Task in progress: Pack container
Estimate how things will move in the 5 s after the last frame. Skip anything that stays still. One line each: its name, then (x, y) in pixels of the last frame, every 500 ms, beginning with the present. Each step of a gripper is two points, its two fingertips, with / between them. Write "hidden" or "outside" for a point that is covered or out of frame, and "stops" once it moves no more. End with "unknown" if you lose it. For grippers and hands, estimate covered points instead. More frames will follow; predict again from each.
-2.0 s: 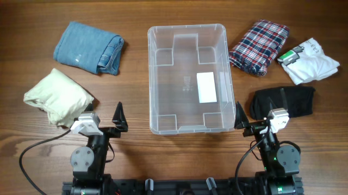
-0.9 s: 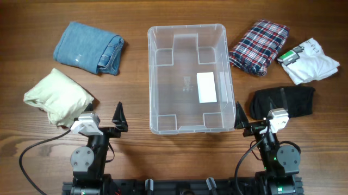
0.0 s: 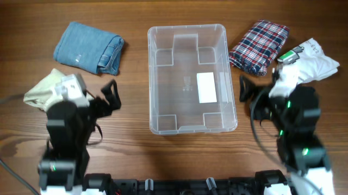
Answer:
folded plaid cloth: (259, 47) (259, 47) (259, 47) (258, 46) (263, 32) (198, 43) (184, 50) (184, 69) (187, 79) (190, 84) (188, 82)
robot's left gripper: (87, 89)/(115, 82) (87, 83)/(116, 73) stops
robot's right gripper: (241, 76)/(271, 75) (250, 40)/(281, 44) (259, 42)/(281, 51) (261, 48)/(263, 49) (279, 21)/(281, 21) (194, 42)/(196, 43) (189, 47)/(191, 48) (176, 59)/(185, 63) (199, 68)/(199, 68) (205, 84)/(208, 84) (209, 101)/(210, 101)

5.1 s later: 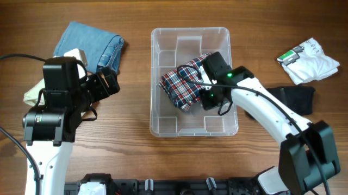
clear plastic bin: (193, 82) (189, 75) (186, 71) (186, 71) (186, 71) (186, 71) (186, 71) (186, 74) stops
folded plaid cloth: (188, 81) (184, 69) (182, 62) (183, 62) stops
rolled black garment: (282, 102) (282, 102) (282, 102) (282, 102) (278, 100) (250, 93) (196, 82) (185, 95) stops
robot's right gripper: (206, 101)/(207, 101) (187, 76)/(192, 74) (195, 66)/(209, 62) (293, 86)/(308, 112) (276, 97)/(283, 111) (262, 60)/(265, 61) (199, 85)/(199, 81) (189, 85)/(198, 60) (173, 89)/(173, 89) (170, 98)/(170, 98) (288, 29)/(315, 44)

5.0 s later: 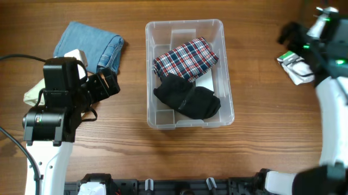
white shirt with green print: (308, 62) (307, 62) (301, 60) (261, 72) (221, 84) (190, 94) stops
folded cream cloth: (59, 97) (59, 97) (59, 97) (59, 97) (59, 97) (59, 97) (59, 97) (59, 97) (60, 97) (63, 96) (71, 81)
robot's left gripper: (87, 85)/(116, 75) (87, 85)/(116, 75) (87, 85)/(116, 75) (87, 85)/(116, 75) (87, 85)/(116, 75) (87, 85)/(116, 75) (87, 85)/(116, 75) (87, 87)/(116, 77) (43, 108)/(61, 84) (48, 115)/(60, 93) (67, 94)/(68, 93)
robot's right gripper: (288, 29)/(315, 44) (306, 63)/(317, 84) (303, 68)/(303, 69) (217, 65)/(218, 64) (194, 98)/(195, 97) (194, 86)/(209, 66) (184, 100)/(184, 100) (181, 86)/(197, 74) (190, 82)/(213, 66) stops

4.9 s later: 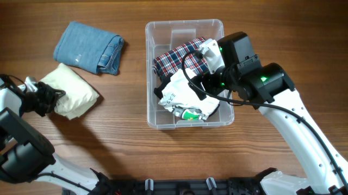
folded cream cloth: (67, 91) (84, 43) (169, 44) (185, 51) (184, 52) stops
folded blue jeans: (89, 48) (89, 48) (89, 48) (89, 48) (89, 48) (89, 48) (89, 48) (90, 47) (99, 39) (138, 32) (193, 75)
robot's left gripper: (63, 97)/(64, 94) (81, 52)/(83, 51) (177, 49)/(179, 49) (167, 56)/(187, 53) (184, 20)/(186, 21) (188, 48)/(189, 48) (110, 34)/(137, 26) (81, 71)/(93, 51) (94, 55)/(94, 54) (146, 33)/(147, 33) (171, 85)/(193, 87)
robot's right gripper: (190, 84)/(213, 68) (230, 59)/(262, 60) (244, 60)/(276, 66) (244, 61)/(276, 68) (244, 62)/(276, 68) (244, 63)/(276, 69) (244, 64)/(277, 69) (244, 65)/(277, 70) (244, 66)/(277, 70) (263, 63)/(296, 73) (263, 65)/(297, 75)

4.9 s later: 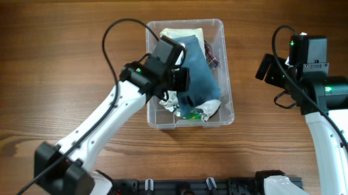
clear plastic bin: (189, 74) (189, 74) (189, 74) (190, 73) (190, 72) (191, 70) (188, 70) (185, 70) (182, 70) stops
folded plaid cloth: (185, 62) (185, 62) (185, 62) hidden hidden hidden hidden hidden hidden hidden (179, 59)
rolled black garment: (187, 97) (187, 97) (187, 97) (188, 96) (189, 95) (190, 94) (186, 94) (183, 95) (180, 95) stops
white shirt with green print: (190, 100) (190, 100) (190, 100) (190, 99) (191, 97) (192, 96) (188, 97) (185, 97) (181, 97) (180, 97) (179, 96)
folded cream cloth: (183, 54) (183, 54) (183, 54) (184, 52) (185, 51) (185, 50) (184, 50) (182, 50) (181, 50) (180, 49) (179, 48)
folded blue jeans: (193, 75) (191, 76) (191, 76) (195, 74) (199, 72) (203, 69) (199, 71) (194, 72) (191, 73) (189, 71) (188, 70)
robot's left gripper: (181, 79)/(189, 79) (167, 67)/(188, 70) (167, 83)/(171, 83) (168, 78)/(179, 78) (195, 64)/(196, 64) (180, 59)/(195, 63) (203, 66)/(203, 66) (198, 67)/(216, 66) (173, 55)/(194, 54) (86, 65)/(114, 54) (95, 108)/(122, 100)
robot's right gripper: (263, 65)/(297, 75) (263, 66)/(297, 76) (263, 66)/(297, 76) (263, 66)/(297, 76) (263, 67)/(297, 77) (263, 68)/(297, 77) (263, 68)/(297, 77) (263, 68)/(297, 77) (260, 48)/(296, 51) (244, 57)/(276, 59) (253, 101)/(285, 106)

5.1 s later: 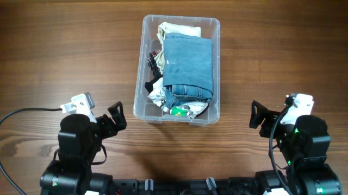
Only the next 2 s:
robot's left gripper: (94, 111)/(121, 103) (94, 112)/(122, 104) (94, 113)/(122, 104) (93, 115)/(121, 107) (99, 102)/(127, 104)
robot's right gripper: (253, 102)/(284, 107) (255, 106)/(286, 108) (238, 101)/(267, 97) stops

